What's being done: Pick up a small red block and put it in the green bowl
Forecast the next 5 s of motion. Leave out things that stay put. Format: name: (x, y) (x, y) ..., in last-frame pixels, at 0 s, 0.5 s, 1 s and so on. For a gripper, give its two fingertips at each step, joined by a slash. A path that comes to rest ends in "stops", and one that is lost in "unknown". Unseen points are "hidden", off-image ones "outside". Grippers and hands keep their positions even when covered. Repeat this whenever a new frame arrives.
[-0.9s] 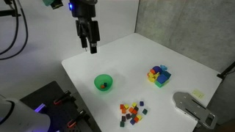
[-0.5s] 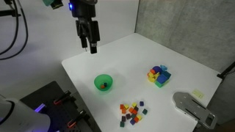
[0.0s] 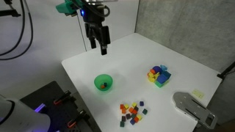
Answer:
gripper: (104, 56)/(94, 49) (118, 68)/(107, 59) (125, 81)/(115, 72) (125, 90)/(114, 82) (126, 90)/(115, 83) (126, 93)/(115, 88) (127, 100)/(116, 96) (126, 101)/(115, 97) (126, 103)/(115, 100) stops

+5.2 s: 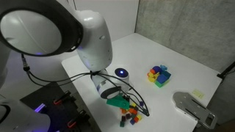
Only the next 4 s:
small red block: (122, 107) hidden hidden hidden hidden hidden (106, 77) (106, 82) (105, 87)
gripper: (124, 103)/(113, 100) (123, 105)/(112, 102) (125, 108)/(114, 105) (124, 110)/(115, 107) (122, 106)/(118, 105) (119, 91)/(115, 90) (109, 78)/(106, 77) (110, 79)/(101, 75) (110, 80)/(100, 74)

